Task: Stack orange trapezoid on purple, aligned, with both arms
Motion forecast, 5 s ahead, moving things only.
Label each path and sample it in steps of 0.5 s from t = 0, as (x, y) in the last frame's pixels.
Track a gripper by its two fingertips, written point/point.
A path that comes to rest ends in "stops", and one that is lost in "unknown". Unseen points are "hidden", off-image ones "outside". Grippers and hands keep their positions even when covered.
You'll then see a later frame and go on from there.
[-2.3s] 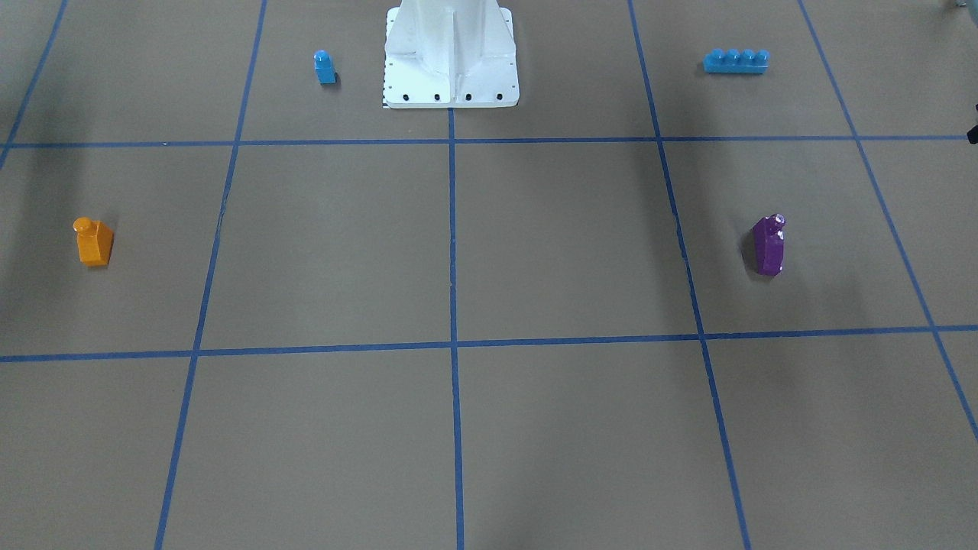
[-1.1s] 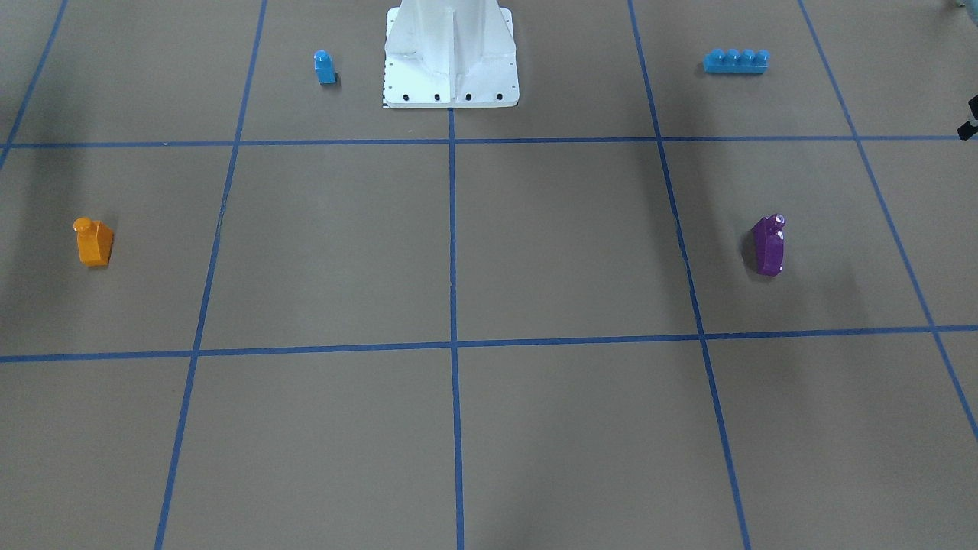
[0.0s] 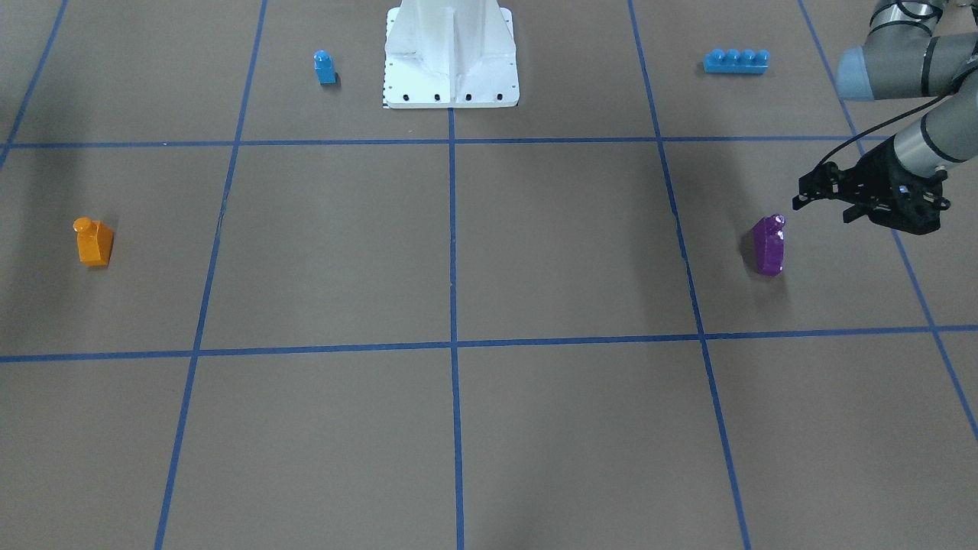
purple trapezoid block: (769, 244) (768, 244) (767, 244) (766, 244) (734, 242) (656, 238) (532, 233) (484, 246) (458, 263) (455, 259) (452, 257)
robot's left gripper: (846, 218)/(798, 206) (812, 222)/(766, 211) (790, 234)/(750, 225) (768, 238)/(751, 234) (760, 234)/(741, 231) (667, 231)/(647, 229) (542, 218)/(521, 217) (477, 242)/(458, 243) (466, 254)/(446, 254) stops

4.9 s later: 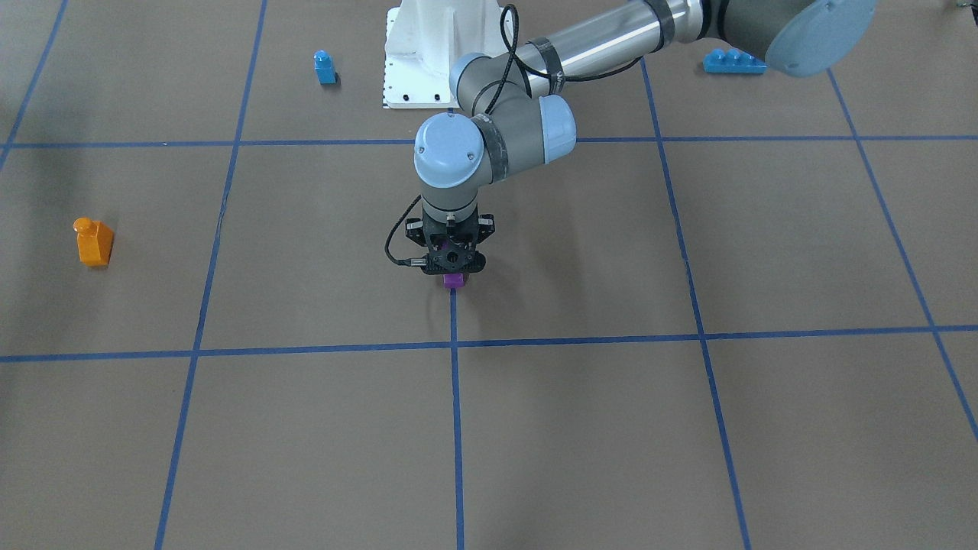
robot's left gripper: (461, 248)/(442, 249) (461, 248)/(442, 249) (471, 246)/(429, 248) (468, 242)/(414, 243) (501, 212)/(443, 211) (512, 201)/(453, 202) stops
robot's right gripper: outside outside outside outside (5, 198)/outside (67, 210)/(10, 218) (84, 218)/(29, 224) (99, 223)/(45, 227) (110, 228)/(55, 233) (118, 241)/(67, 247) (111, 240)/(88, 244)

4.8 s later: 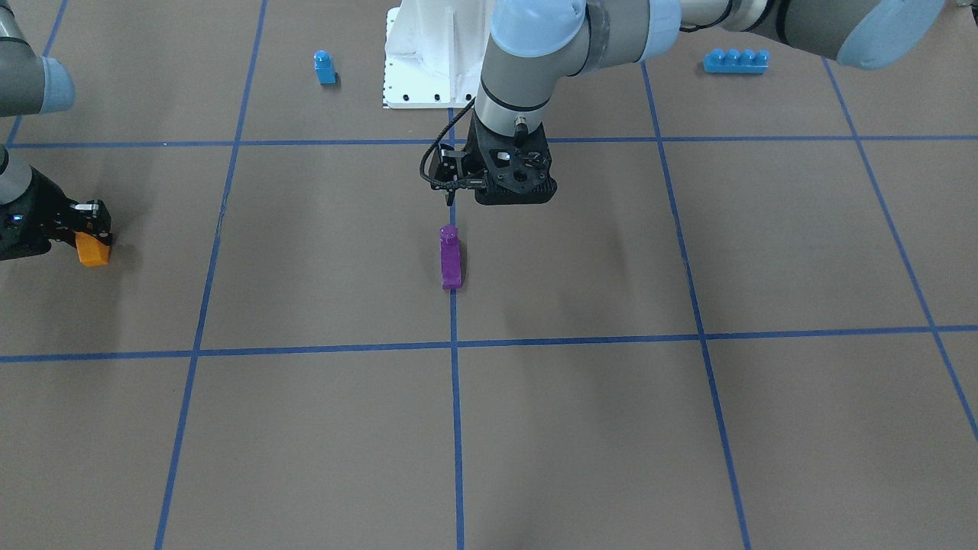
orange trapezoid block: (93, 243) (127, 250) (182, 250) (284, 235) (386, 219) (433, 224) (452, 230) stops
robot's left gripper: (511, 200)/(452, 202) (518, 198)/(459, 199) (582, 181)/(525, 178) (649, 176)/(593, 171) (692, 179)/(636, 171) stops
robot's right gripper: (112, 243)/(82, 247) (122, 237)/(102, 240) (191, 257)/(171, 259) (312, 251)/(291, 252) (412, 218)/(391, 218) (460, 230)/(440, 230) stops

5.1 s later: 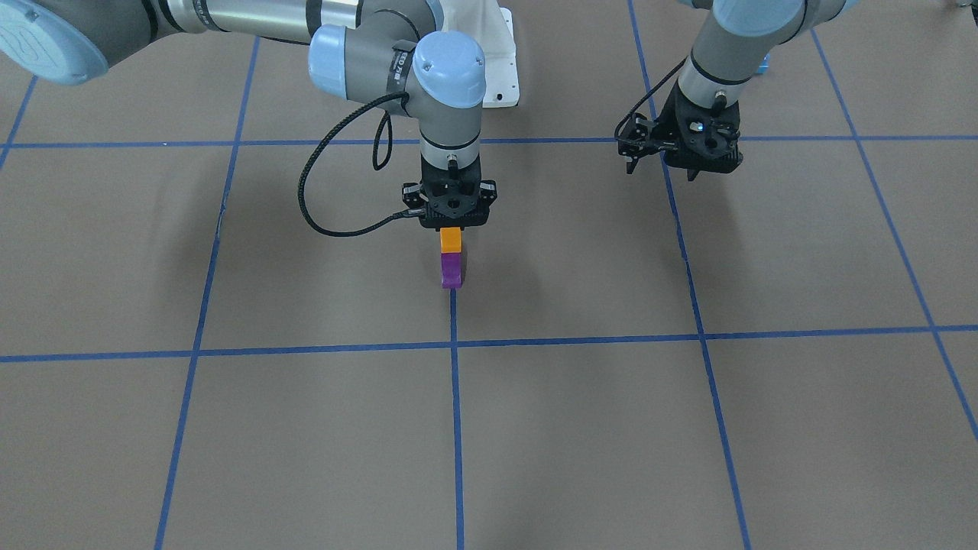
robot's left gripper: (688, 178)/(632, 171) (686, 178)/(630, 171) (685, 178)/(629, 171) (685, 178)/(629, 171) (684, 178)/(628, 171) (682, 178)/(626, 171) (681, 178)/(625, 171) (680, 178)/(624, 171) (688, 173)/(632, 166) (754, 180)/(696, 171) (886, 188)/(825, 172)
robot's right gripper: (461, 233)/(441, 233) (461, 234)/(441, 235) (460, 237)/(440, 238) (460, 238)/(440, 239) (460, 237)/(440, 238) (460, 237)/(440, 238) (464, 235)/(437, 236) (481, 226)/(427, 230) (399, 222)/(340, 224) (229, 238)/(165, 237) (31, 231)/outside

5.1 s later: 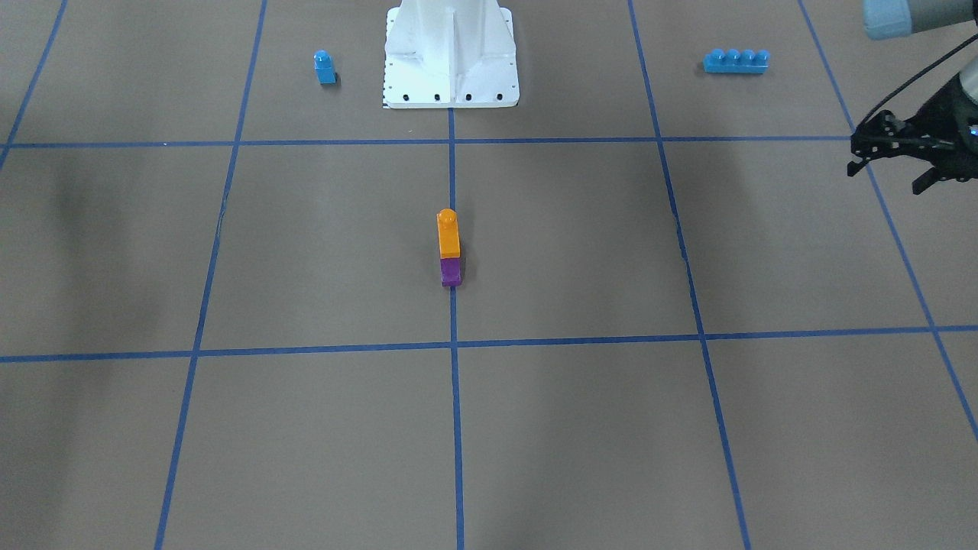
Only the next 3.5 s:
robot's left gripper: (908, 189)/(847, 173) outside/(922, 173) outside/(950, 169) outside/(954, 166) stops

